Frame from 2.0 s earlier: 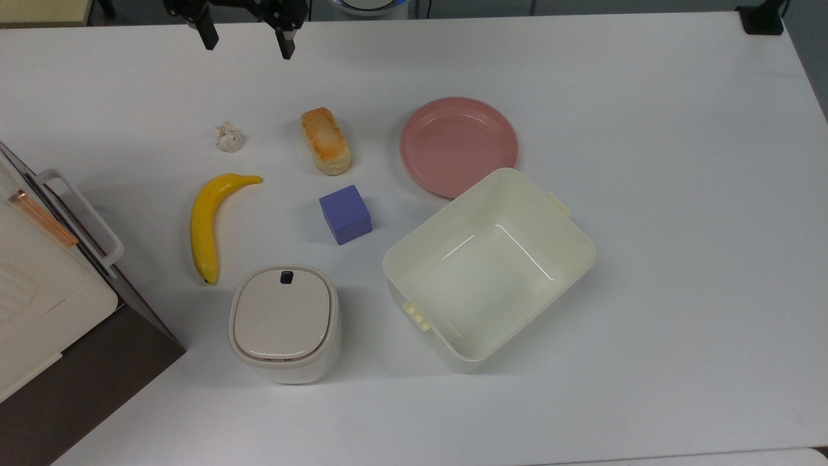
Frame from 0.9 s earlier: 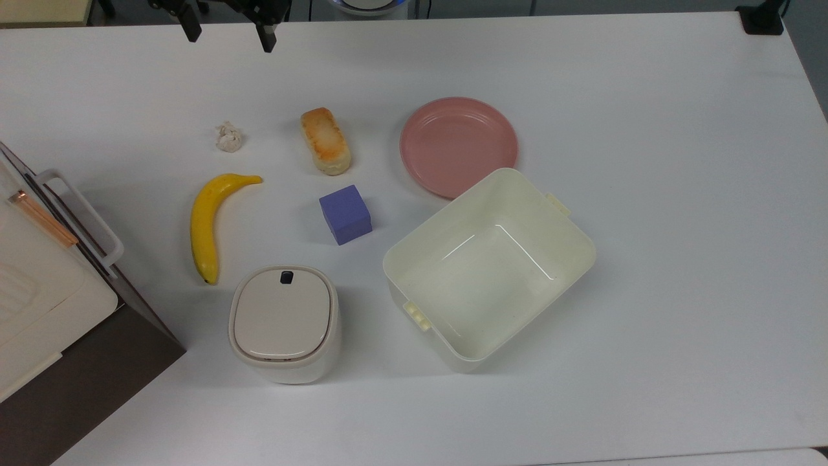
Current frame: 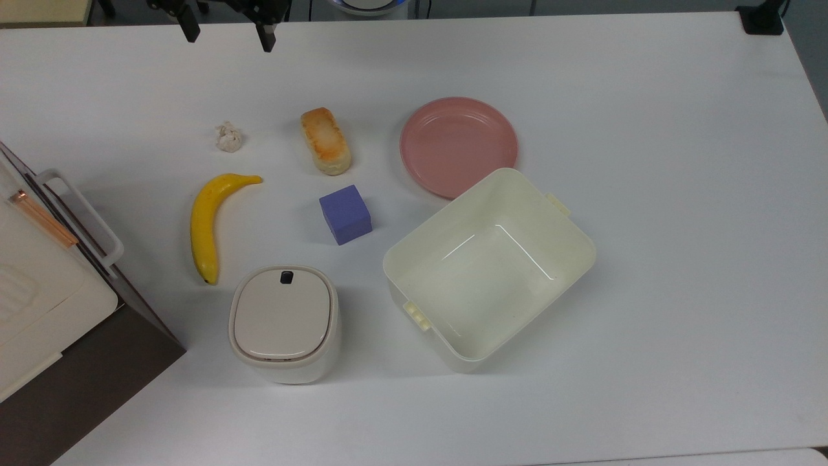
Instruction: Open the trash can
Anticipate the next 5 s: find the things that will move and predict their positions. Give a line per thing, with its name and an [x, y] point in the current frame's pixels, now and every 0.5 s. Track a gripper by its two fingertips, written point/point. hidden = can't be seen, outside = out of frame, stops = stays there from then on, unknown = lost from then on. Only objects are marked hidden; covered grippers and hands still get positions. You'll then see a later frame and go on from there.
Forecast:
gripper: [200, 41]/[268, 50] [198, 40]/[267, 50] [199, 40]/[268, 50] [193, 39]/[263, 49] [212, 50]/[272, 58] [248, 104]/[248, 104] [248, 166]/[249, 166] [254, 220]/[254, 220] [250, 220]/[251, 220] [248, 251]/[248, 251] [271, 260]/[271, 260]

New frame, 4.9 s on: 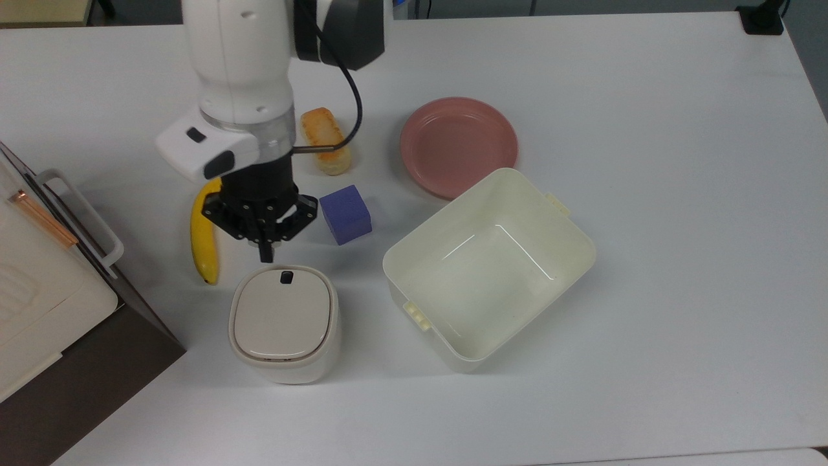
gripper: [266, 257]/[266, 257] [283, 283]/[284, 283] [279, 283]/[280, 283] [286, 282]/[287, 282] [287, 282]/[288, 282] [284, 281]/[284, 281] [286, 281]/[287, 281] [282, 280]/[283, 280] [283, 279]/[284, 279] [281, 272]/[282, 272] [270, 227]/[271, 227]

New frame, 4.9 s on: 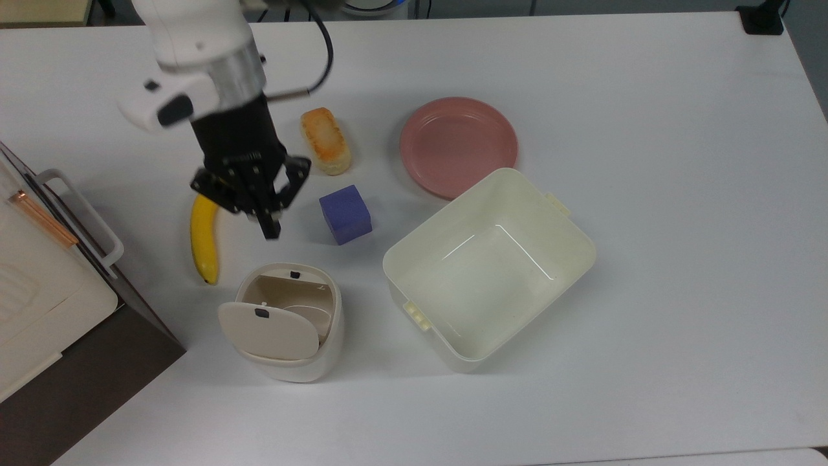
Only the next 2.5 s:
gripper: [273, 237]/[274, 237] [258, 107]/[259, 107] outside outside [210, 23]/[281, 16] [209, 29]/[279, 23]

